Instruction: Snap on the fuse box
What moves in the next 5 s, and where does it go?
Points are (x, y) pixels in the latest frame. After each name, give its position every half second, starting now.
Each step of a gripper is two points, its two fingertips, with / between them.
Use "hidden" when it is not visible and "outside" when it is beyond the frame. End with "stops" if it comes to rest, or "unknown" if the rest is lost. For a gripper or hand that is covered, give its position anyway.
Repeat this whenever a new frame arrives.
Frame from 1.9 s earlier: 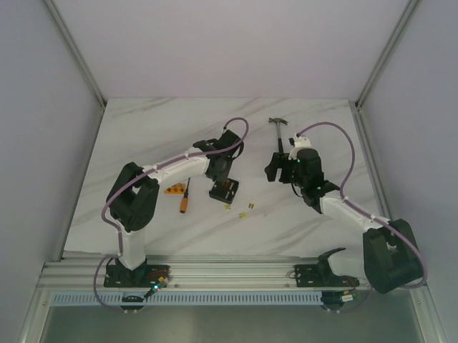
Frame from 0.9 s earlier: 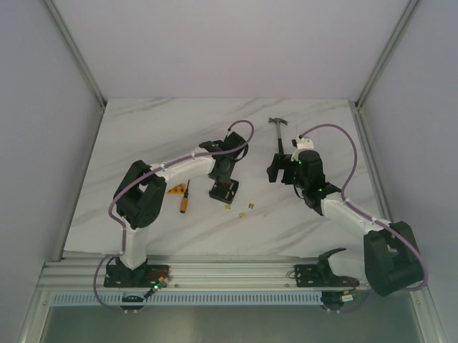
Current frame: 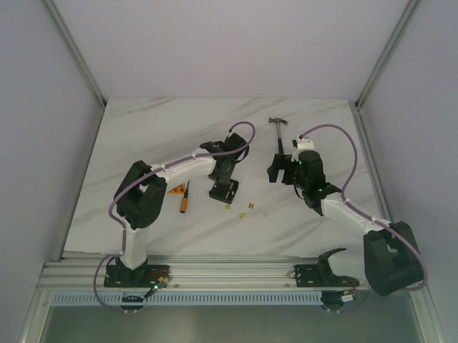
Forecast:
black fuse box: (224, 190) (224, 190) (224, 190) (225, 190) (226, 189) (227, 189) (228, 188) (230, 187) (230, 186) (233, 187) (236, 188)
robot's left gripper: (219, 181)/(219, 181) (219, 182)/(219, 182) (219, 182)/(220, 182) (218, 179)/(223, 182) (216, 177)/(221, 179) (204, 185)/(209, 185) (210, 195)/(214, 193) (221, 194)/(226, 192) (212, 186)/(218, 184) (224, 194)/(228, 193) (221, 201)/(227, 198)
robot's right gripper: (269, 169)/(290, 168) (269, 170)/(290, 169) (268, 170)/(289, 169) (268, 170)/(289, 169) (267, 170)/(288, 169) (248, 184)/(264, 182) (236, 189)/(251, 188) (240, 182)/(256, 181) (242, 185)/(259, 183) (241, 179)/(256, 177) (234, 178)/(242, 176)

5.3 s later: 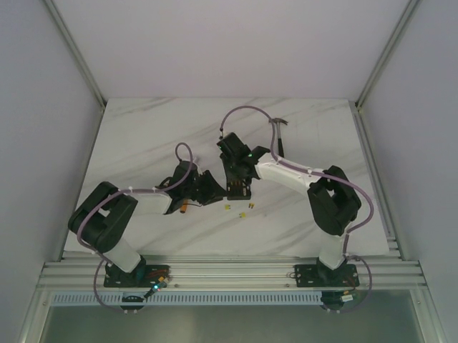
robot's left gripper: (223, 198)/(228, 194) (226, 199)/(231, 196) (229, 199)/(233, 196) (229, 199)/(233, 197) (230, 199)/(233, 197) (230, 199)/(233, 197) (230, 202)/(233, 199) (230, 202)/(233, 200) (230, 202)/(233, 199) (229, 198)/(233, 195) (230, 190)/(234, 187)
robot's right gripper: (229, 178)/(234, 177) (230, 179)/(232, 178) (231, 181)/(233, 181) (232, 181)/(233, 181) (232, 181)/(233, 181) (234, 180)/(235, 180) (237, 179)/(238, 179) stops

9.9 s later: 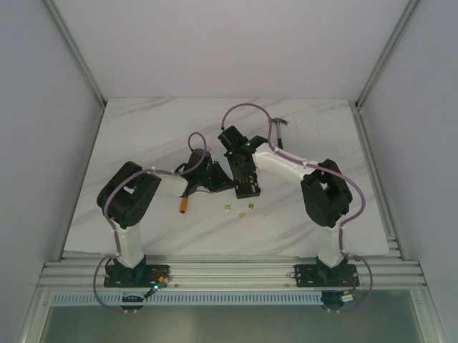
robot's left gripper: (233, 186)/(235, 185) (233, 187)/(235, 185) (233, 187)/(235, 185) (233, 187)/(235, 185) (233, 186)/(235, 185) (233, 186)/(235, 185) (233, 186)/(235, 185) (233, 186)/(235, 185) (220, 187)/(226, 184) (190, 195)/(204, 187) (156, 202)/(172, 188)
robot's right gripper: (238, 178)/(241, 177) (240, 181)/(241, 181) (241, 182)/(242, 182) (241, 184)/(241, 184) (239, 182)/(242, 181) (240, 180)/(242, 179) (240, 179)/(240, 179) (240, 179)/(240, 179) (231, 184)/(238, 181) (226, 204)/(233, 194) (224, 211)/(228, 202)

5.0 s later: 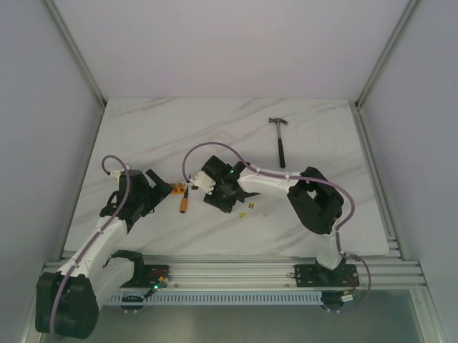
robot's left gripper: (155, 202)/(171, 188) (155, 204)/(171, 190) (157, 205)/(174, 191) (169, 201)/(186, 190) (172, 201)/(189, 190) (172, 199)/(189, 189) (173, 198)/(190, 188) (183, 192)/(200, 185) (202, 190)/(215, 190) (215, 187)/(224, 188) (218, 182)/(223, 183)
robot's right gripper: (224, 211)/(227, 202) (225, 208)/(227, 203) (226, 207)/(228, 203) (229, 201)/(232, 198) (230, 203)/(235, 200) (231, 206)/(237, 200) (232, 205)/(235, 202) (230, 195)/(234, 192) (225, 182)/(229, 181) (222, 178)/(226, 178) (220, 179)/(225, 179)

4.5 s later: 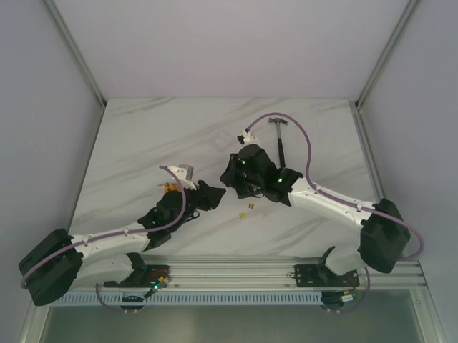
small yellow fuse: hidden hidden hidden hidden (228, 181) (232, 186) (234, 189) (235, 190) (235, 191) (239, 184) (241, 181)
robot's left gripper: (215, 187)/(224, 188) (218, 182)/(223, 182) (220, 182)/(220, 182) (218, 178)/(218, 178) (226, 181)/(226, 181) (231, 187)/(231, 187) (232, 188)/(232, 188) (233, 189)/(233, 189) (233, 189)/(233, 189) (229, 180)/(232, 183) (226, 188)/(232, 188)
robot's right gripper: (222, 178)/(226, 178) (220, 179)/(225, 179) (219, 179)/(224, 179) (227, 171)/(236, 168) (233, 178)/(237, 171) (232, 187)/(232, 180) (233, 187)/(233, 184) (233, 188)/(233, 186) (234, 187)/(234, 186) (238, 180)/(238, 179) (245, 184)/(246, 183)

